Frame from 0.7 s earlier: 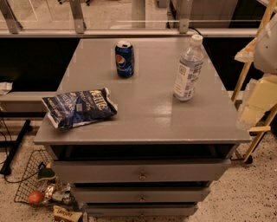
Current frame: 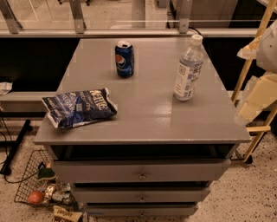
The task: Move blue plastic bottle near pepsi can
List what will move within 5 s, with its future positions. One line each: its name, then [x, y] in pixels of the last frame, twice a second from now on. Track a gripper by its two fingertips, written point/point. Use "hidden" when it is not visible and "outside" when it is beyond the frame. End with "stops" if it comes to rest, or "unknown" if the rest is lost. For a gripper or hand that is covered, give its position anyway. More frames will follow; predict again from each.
clear plastic bottle with white cap: [189, 70] [189, 70] [189, 70] [189, 70] [189, 70] [188, 70] [185, 60] [182, 49] [176, 44] [158, 37] [149, 40]
robot gripper with yellow fingers: [238, 121]/[239, 54] [222, 107]/[232, 52] [206, 94]/[226, 49] [193, 83]/[217, 49] [184, 77]/[203, 55] [178, 72]/[190, 59] [177, 63]/[185, 52] [173, 53]/[181, 42] [168, 49]/[175, 38] [150, 41]/[157, 31] [140, 44]/[147, 34]

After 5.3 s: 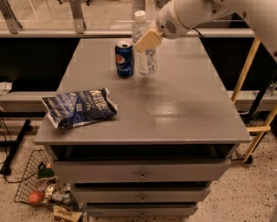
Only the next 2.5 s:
clear plastic bottle with white cap: [144, 45] [142, 50] [141, 52] [141, 52] [142, 52] [144, 52]
robot gripper with yellow fingers: [135, 48]/[142, 37] [134, 52]/[140, 42] [133, 54]/[139, 43] [132, 55]/[139, 43] [130, 59]/[141, 40] [128, 62]/[142, 37]

